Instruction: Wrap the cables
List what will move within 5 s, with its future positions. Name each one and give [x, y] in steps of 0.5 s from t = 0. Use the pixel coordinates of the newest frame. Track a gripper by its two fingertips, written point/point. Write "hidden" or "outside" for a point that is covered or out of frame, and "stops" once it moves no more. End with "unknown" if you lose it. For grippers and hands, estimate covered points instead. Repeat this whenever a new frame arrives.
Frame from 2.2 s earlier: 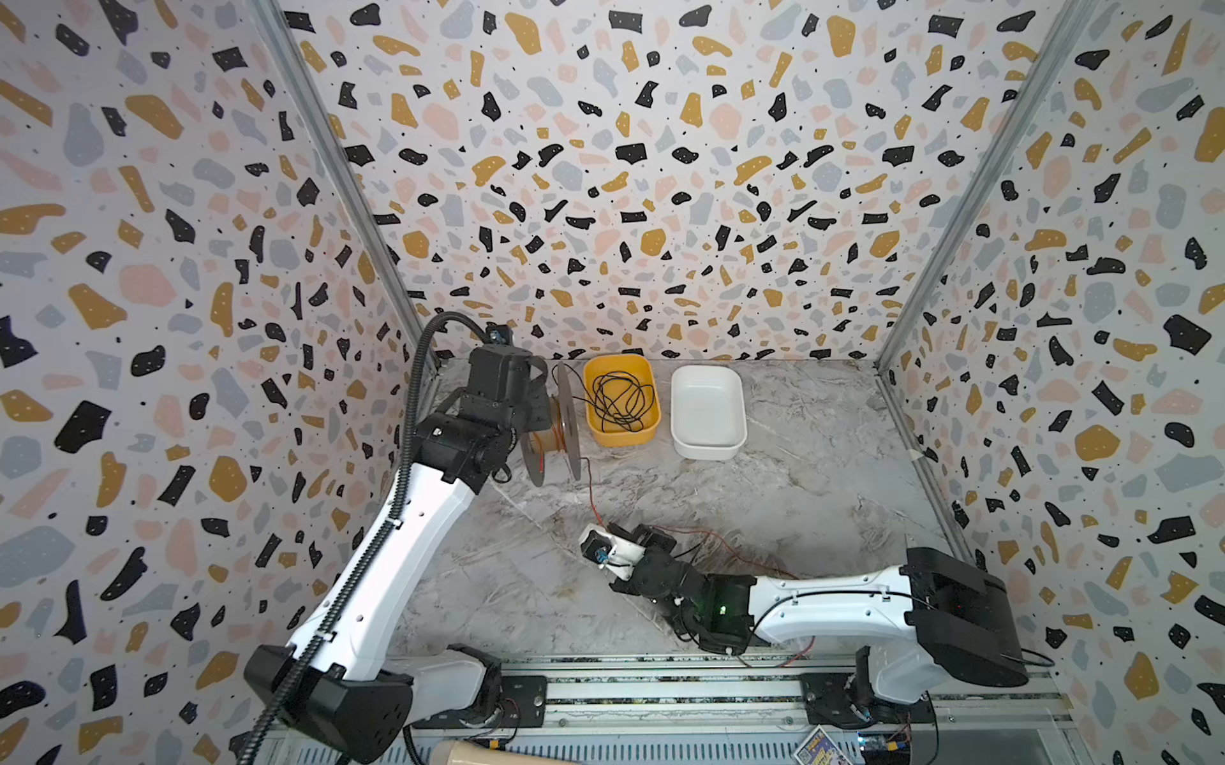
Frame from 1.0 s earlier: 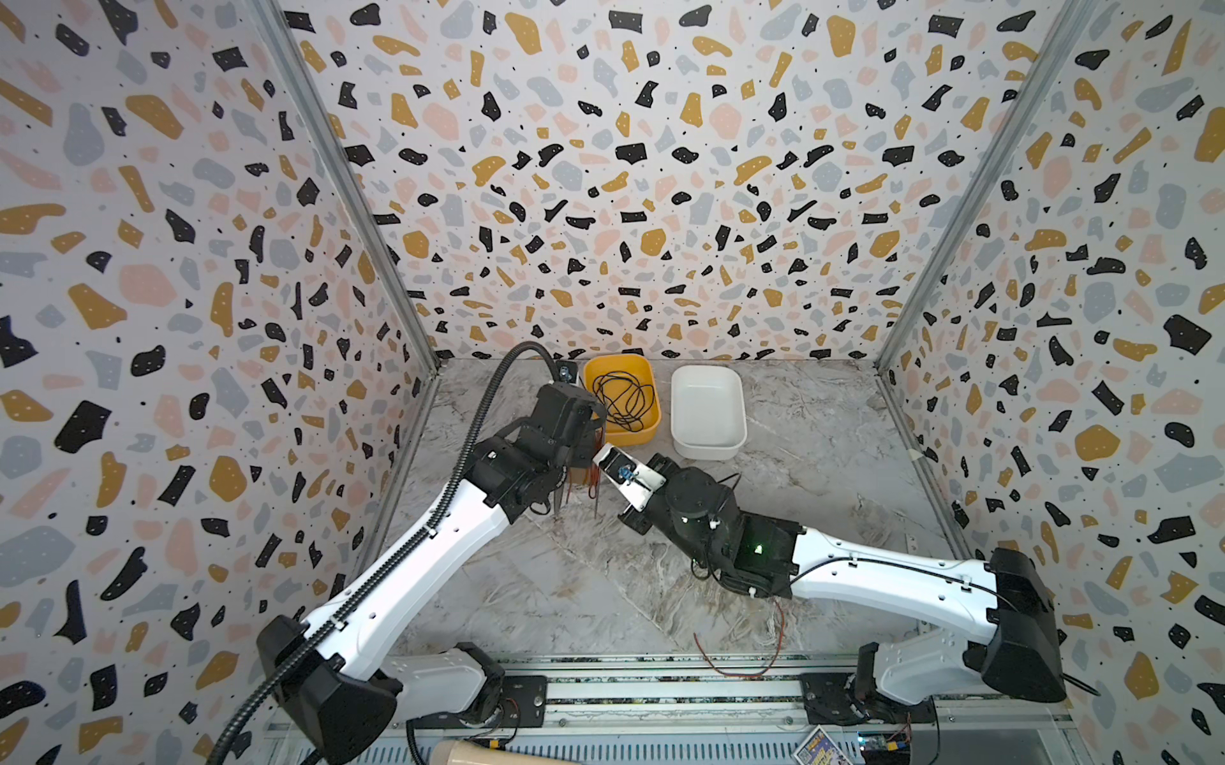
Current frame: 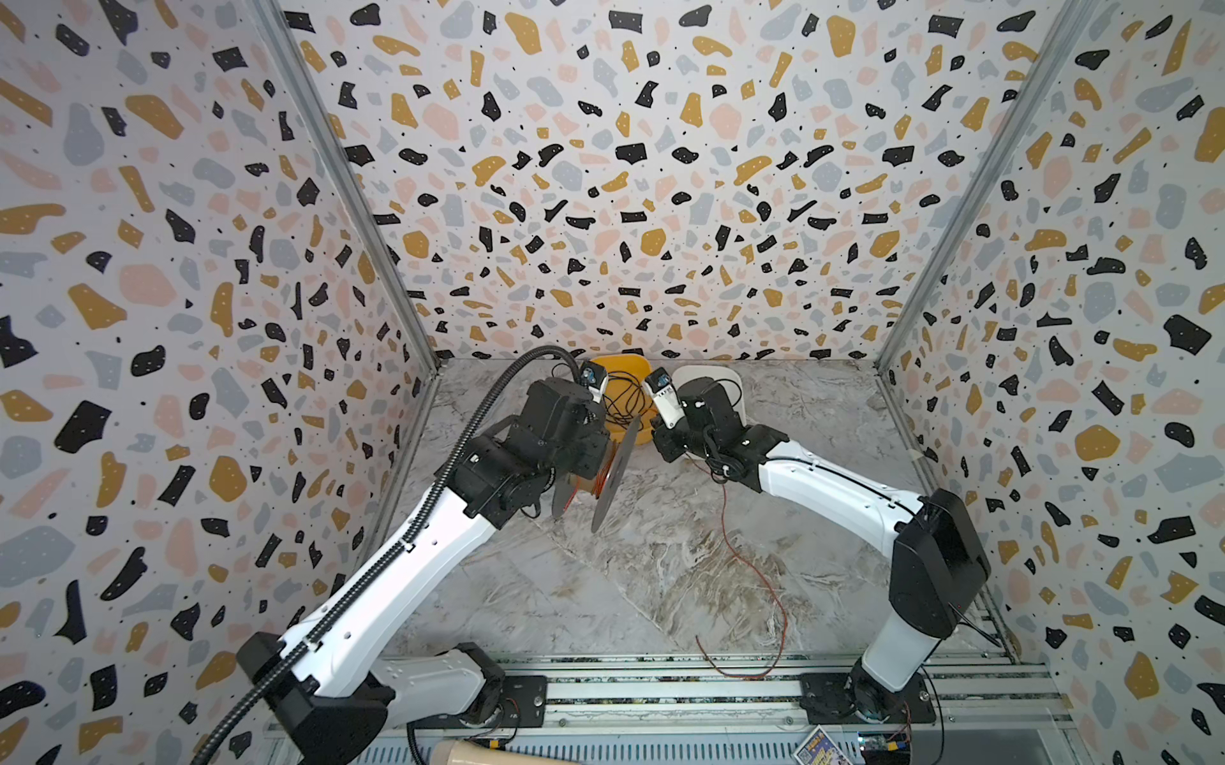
grey cable spool: [599, 470] [612, 437] [621, 429] [621, 423] [618, 407] [624, 389] [620, 372] [614, 355] stops
thin red cable: [743, 557] [730, 558] [717, 540] [713, 528] [709, 506] [702, 471] [702, 430] [701, 394] [681, 376] [663, 394] [650, 410]
robot's left gripper: [591, 424]/[591, 424] [598, 390]/[599, 391] [604, 386]/[604, 386] [601, 382]/[602, 382] [599, 359]/[600, 359] [598, 343]/[599, 343] [597, 332]/[597, 332] [586, 312]/[586, 312] [582, 309]/[582, 309] stops
robot's right gripper: [651, 418]/[656, 415] [659, 470]/[687, 451] [688, 494]/[724, 472] [699, 499]/[726, 483] [688, 489]/[717, 471] [687, 461]/[720, 440] [697, 452]/[730, 427] [698, 455]/[732, 427] [720, 439]/[756, 416] [706, 438]/[741, 414] [687, 450]/[716, 425]

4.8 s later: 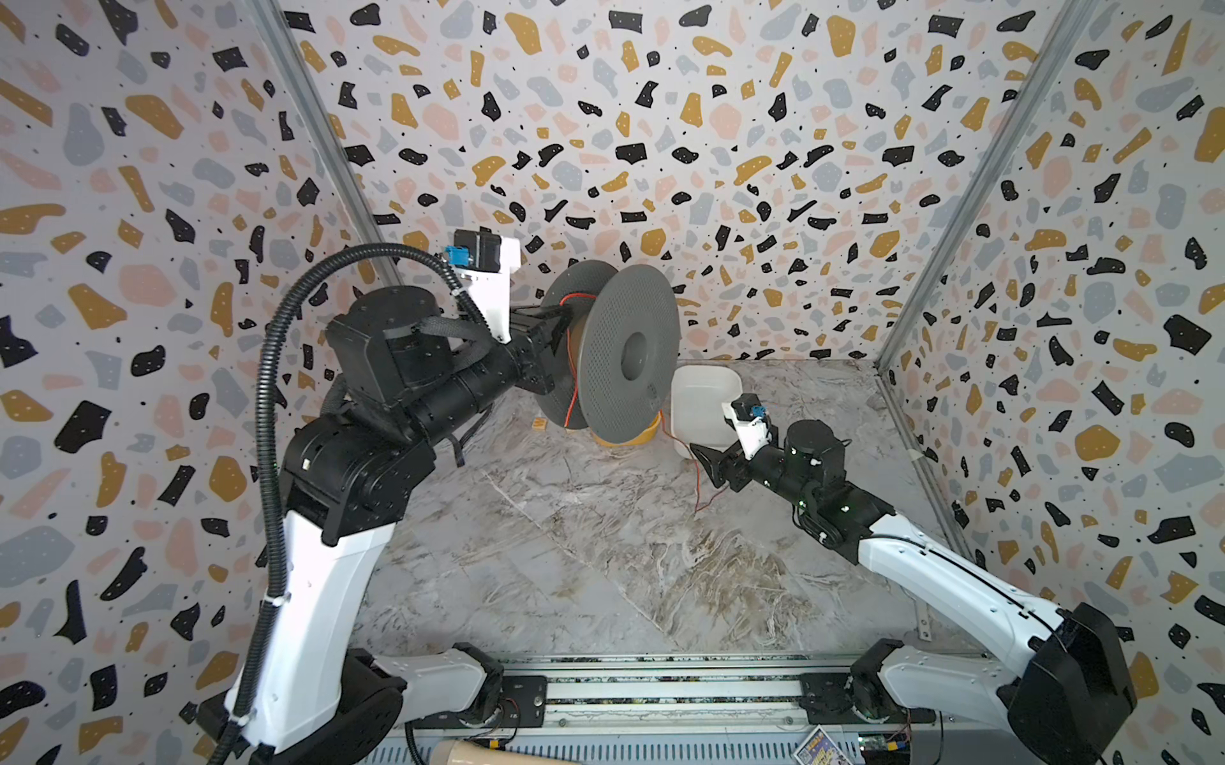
grey cable spool: [609, 350] [607, 350] [605, 346] [580, 357] [571, 396] [577, 421] [603, 421] [627, 417] [643, 398] [645, 381] [639, 375]
thin red cable: [653, 407] [647, 415] [647, 415] [613, 472] [616, 497] [623, 494] [631, 453] [639, 418] stops
robot's left gripper: [574, 308]/[575, 308] [573, 308]/[573, 308] [571, 306]/[572, 306] [552, 322]/[552, 322] [539, 363]/[540, 363] [574, 394]/[574, 394] [602, 398]/[603, 398] [619, 367]/[620, 367] [627, 348]/[627, 348] [621, 330]/[622, 330] [614, 328]/[615, 328]
robot's right gripper: [692, 444]/[724, 419] [689, 465]/[717, 438] [667, 481]/[679, 468] [634, 507]/[634, 507] [625, 479]/[625, 478] [642, 382]/[642, 382] [668, 377]/[670, 377] [687, 422]/[720, 405] [708, 444]/[744, 424] [697, 476]/[728, 450] [663, 494]/[689, 463]

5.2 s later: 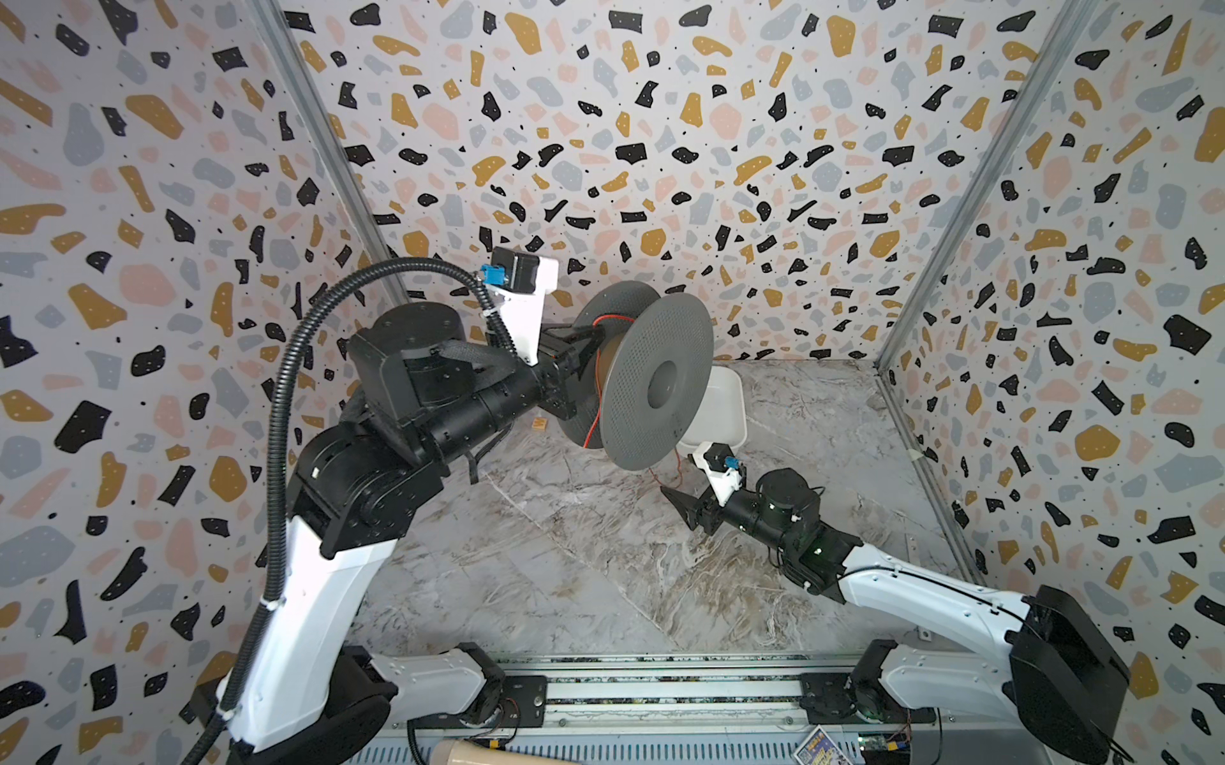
grey cable spool: [636, 375] [634, 371] [616, 382] [600, 416] [596, 444] [608, 454] [620, 450] [630, 446] [641, 436] stops
thin red cable: [639, 411] [632, 417] [613, 453] [604, 459] [608, 448] [620, 444] [625, 440] [616, 442] [620, 436] stops
robot's left gripper: [607, 328]/[607, 329] [602, 325]/[602, 325] [593, 338]/[594, 338] [582, 386]/[583, 386] [581, 401]/[581, 401] [607, 411]/[607, 411] [616, 408]/[616, 408] [623, 399]/[623, 399] [629, 388]/[629, 388] stops
robot's right gripper: [664, 485]/[688, 458] [666, 459]/[666, 459] [629, 503]/[629, 502] [608, 479]/[608, 478] [649, 407]/[649, 407] [661, 401]/[666, 397] [701, 457]/[726, 439] [715, 481]/[742, 463] [701, 480]/[723, 460] [692, 477]/[705, 460] [690, 469]/[701, 454]

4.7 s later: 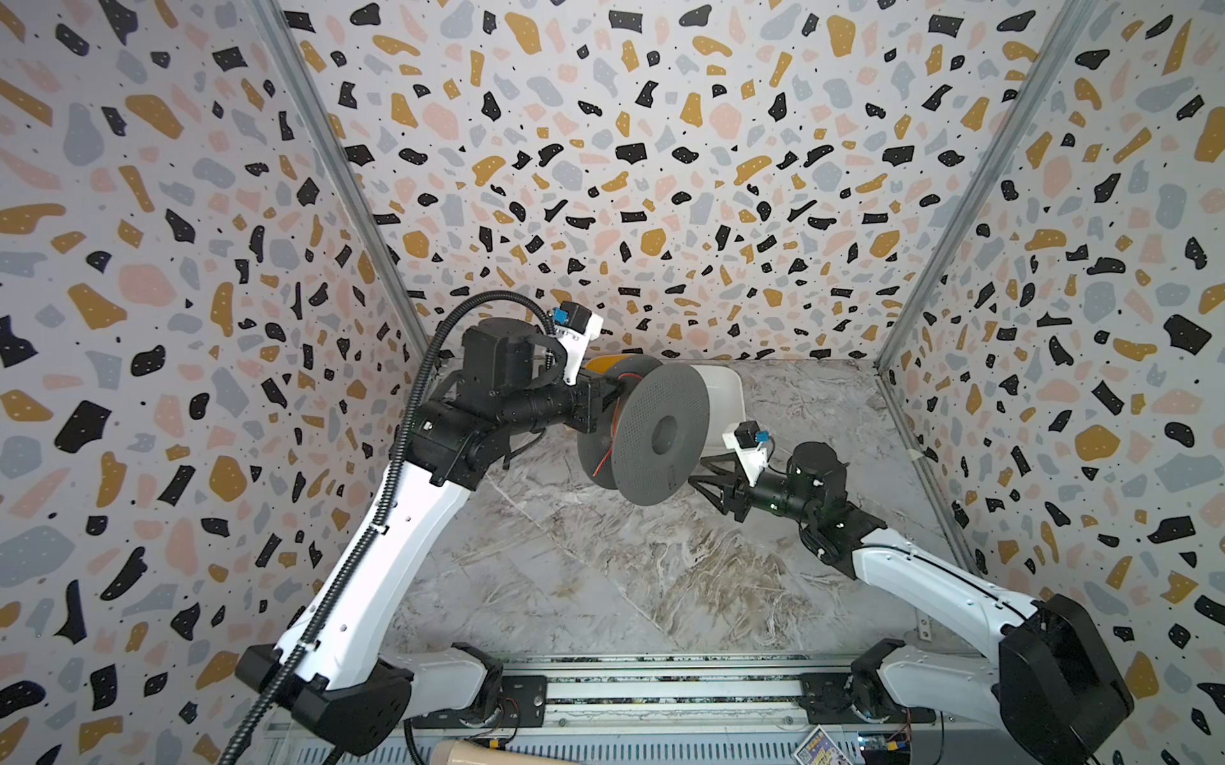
grey cable spool: [643, 428] [647, 428] [647, 427] [648, 425] [658, 426] [673, 429] [679, 425] [678, 423] [676, 417] stops
thin red cable: [620, 428] [624, 428] [624, 427] [625, 426] [634, 431] [647, 440] hidden hidden [689, 436] [689, 438] hidden
robot's right gripper: [690, 478]/[701, 462] [686, 462]/[696, 447] [682, 447]/[683, 445] [683, 457]/[690, 445] [688, 465]/[702, 445] [709, 497]/[722, 477] [730, 491]/[746, 477] [728, 471]/[738, 458] [728, 464]/[728, 464] [716, 463]/[716, 463] [687, 456]/[687, 456]

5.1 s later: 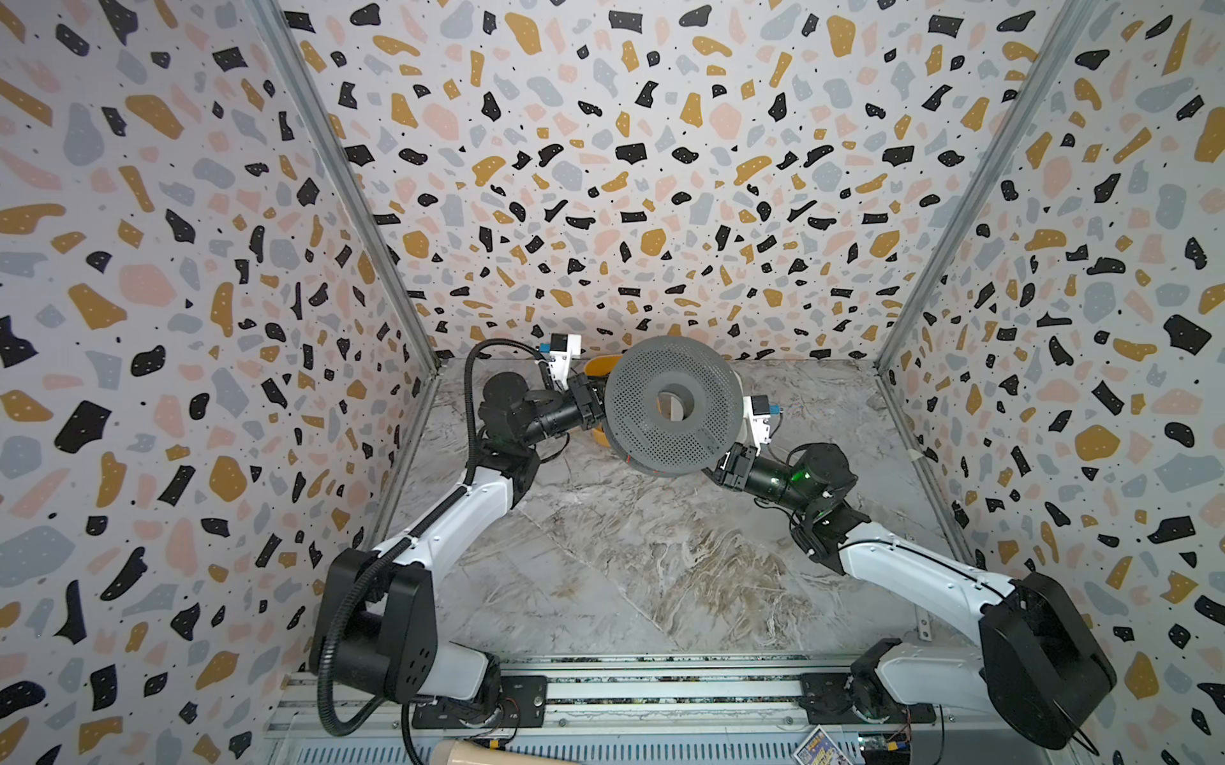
robot's right gripper: [684, 449]/[684, 449] [672, 434]/[672, 434] [666, 432]/[666, 434] [668, 439]/[670, 443] [686, 445]/[689, 449] [651, 462]/[660, 462] [646, 483]/[660, 481] [669, 486]/[682, 481] [725, 447]/[734, 447] [714, 420]/[716, 422] [707, 416]/[707, 420]

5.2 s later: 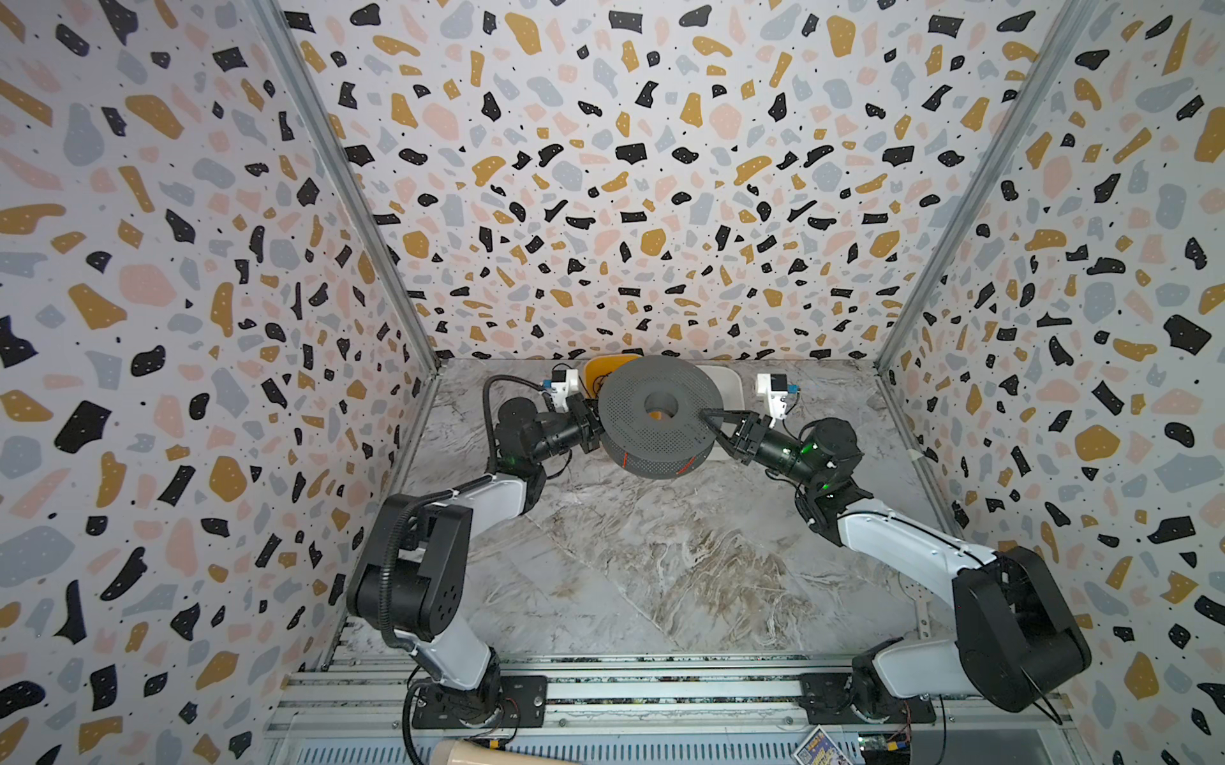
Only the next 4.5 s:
grey cable spool: [658, 417] [658, 421] [661, 422] [668, 426] [678, 433] [687, 449] [688, 471] [686, 494] [680, 511] [672, 501]
robot's left gripper: [624, 407]/[624, 407] [623, 413]/[623, 413] [623, 416]/[623, 415] [623, 423]/[625, 419] [622, 428]/[626, 418] [609, 439]/[620, 425] [589, 440]/[607, 426] [583, 425]/[603, 412] stops
robot's right gripper: [704, 415]/[703, 418] [699, 418]/[699, 419] [701, 419]/[701, 420] [710, 418]/[710, 418] [718, 426]/[717, 427] [728, 446]/[728, 447] [729, 476]/[729, 477] [725, 492]/[725, 493] [712, 506]/[712, 506] [705, 497]/[705, 497]

